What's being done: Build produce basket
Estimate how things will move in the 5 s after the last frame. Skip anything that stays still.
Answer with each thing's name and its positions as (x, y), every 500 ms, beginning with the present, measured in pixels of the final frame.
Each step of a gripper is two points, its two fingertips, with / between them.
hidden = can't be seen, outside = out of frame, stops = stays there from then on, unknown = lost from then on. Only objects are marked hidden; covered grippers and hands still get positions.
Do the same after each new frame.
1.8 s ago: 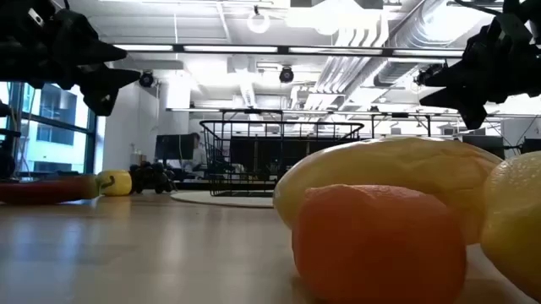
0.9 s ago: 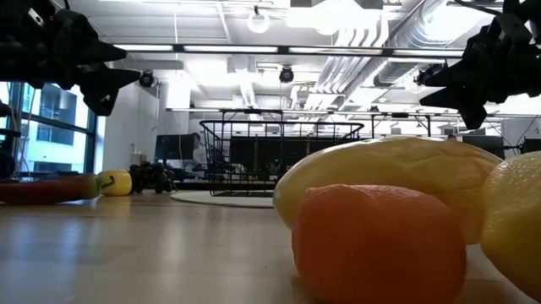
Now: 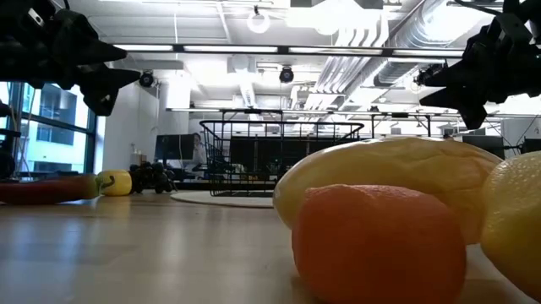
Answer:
red chili pepper: (47, 189) (47, 189) (47, 189) (47, 189) (47, 189) (47, 189) (47, 189) (47, 189) (49, 177) (91, 110) (149, 68)
robot's left gripper: (146, 80)/(136, 63) (146, 80)/(136, 63) (150, 86)/(145, 72) (143, 92)/(144, 81) (101, 135)/(104, 124) (74, 162)/(77, 153) (77, 186)/(78, 182) (75, 207)/(76, 210) (86, 195)/(87, 195) (141, 126)/(144, 122) (189, 59)/(192, 53)

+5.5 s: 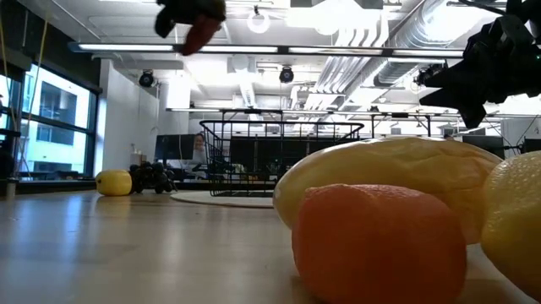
red chili pepper: (204, 29) (240, 70) (242, 115) (237, 128) (237, 139) (240, 149) (249, 157) (248, 150) (253, 158) (264, 176) (270, 184)
robot's left gripper: (224, 29)/(228, 24) (249, 64)/(254, 61) (250, 110)/(255, 107) (241, 121)/(247, 119) (241, 137)/(247, 135) (241, 143)/(251, 139) (240, 143)/(253, 138) (247, 126)/(258, 122) (238, 122)/(251, 119) (237, 123)/(254, 118) (247, 92)/(261, 87)
robot's right gripper: (423, 87)/(419, 102) (423, 86)/(420, 103) (422, 85)/(420, 104) (420, 86)/(419, 105) (420, 87)/(419, 105) (420, 87)/(419, 105) (420, 87)/(419, 105) (420, 87)/(419, 105) (420, 87)/(419, 105) (420, 87)/(419, 105) (418, 66)/(416, 86)

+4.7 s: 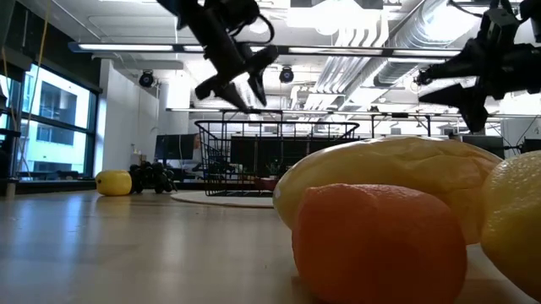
green cucumber: hidden hidden hidden hidden hidden hidden hidden hidden (372, 133) (323, 100) (289, 111)
robot's left gripper: (247, 109)/(262, 103) (233, 88)/(246, 85) (198, 91)/(210, 89) (181, 96)/(191, 94) stops
robot's right gripper: (419, 79)/(417, 98) (416, 50)/(416, 67) (404, 79)/(414, 89) (399, 110)/(414, 117) (406, 140)/(423, 144) (393, 166)/(410, 170) (396, 186)/(414, 188) (399, 183)/(407, 184) (362, 119)/(369, 121) (313, 74)/(318, 77) (283, 113)/(286, 113)

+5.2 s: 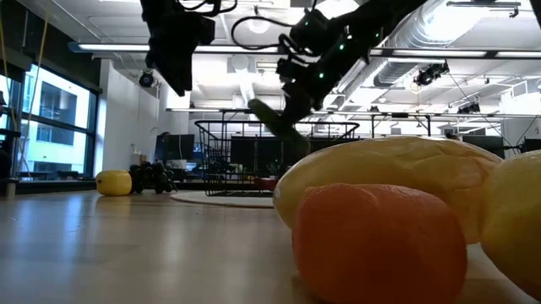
green cucumber: (279, 127) (277, 148) (278, 148) (283, 186) stops
yellow apple: (114, 182) (114, 182) (114, 182) (114, 182) (114, 182) (114, 182) (113, 183) (115, 177) (152, 137) (196, 96) (213, 109)
robot's left gripper: (184, 96)/(191, 93) (169, 99)/(179, 95) (168, 99)/(179, 96) (141, 99)/(158, 99) (108, 122)/(129, 126) (103, 158)/(127, 160) (105, 179)/(129, 181) (103, 185)/(115, 187) (151, 136)/(162, 133) (206, 87)/(213, 82) (224, 112)/(230, 111)
robot's right gripper: (277, 131)/(279, 130) (277, 154)/(279, 152) (274, 144)/(279, 141) (268, 130)/(274, 128) (274, 119)/(280, 116) (273, 117)/(280, 114) (273, 117)/(281, 114) (285, 112)/(294, 110) (301, 88)/(313, 88) (326, 76)/(340, 78) (342, 79)/(357, 80)

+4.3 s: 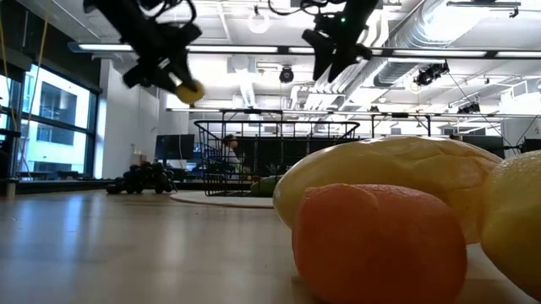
yellow apple: (189, 91) (207, 104) (224, 117) (235, 137) (237, 169) (238, 182) stops
robot's left gripper: (187, 95)/(195, 91) (220, 100)/(226, 98) (230, 121)/(234, 122) (227, 125)/(234, 127) (226, 123)/(235, 125) (234, 99)/(242, 98) (220, 89)/(228, 86) (189, 86)/(198, 80) (181, 81)/(189, 72) stops
robot's right gripper: (316, 80)/(329, 81) (337, 76)/(351, 77) (355, 84)/(372, 84) (370, 84)/(389, 84) (387, 70)/(409, 70) (430, 84)/(458, 81) (481, 128)/(519, 123) (513, 166)/outside (532, 204)/outside outside (475, 93)/(482, 94)

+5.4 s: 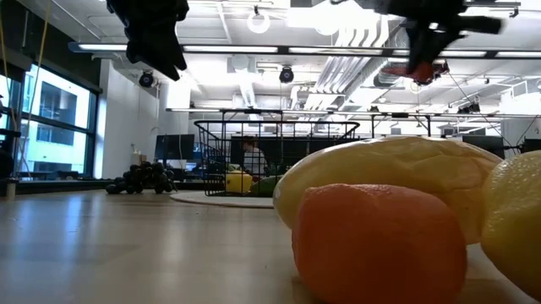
orange carrot: (411, 72) (326, 51) (303, 89) (293, 124) (298, 143) hidden hidden hidden hidden hidden hidden
robot's left gripper: (180, 80)/(188, 73) (178, 82)/(188, 72) (150, 87)/(168, 72) (120, 74)/(147, 54) (69, 90)/(108, 71) outside/(56, 82) outside/(10, 132) outside/(17, 186) outside outside outside/(8, 206)
robot's right gripper: (410, 75)/(415, 76) (328, 57)/(331, 59) (301, 85)/(303, 86) (306, 138)/(308, 139) (314, 150)/(317, 150) (312, 147)/(318, 148) stops

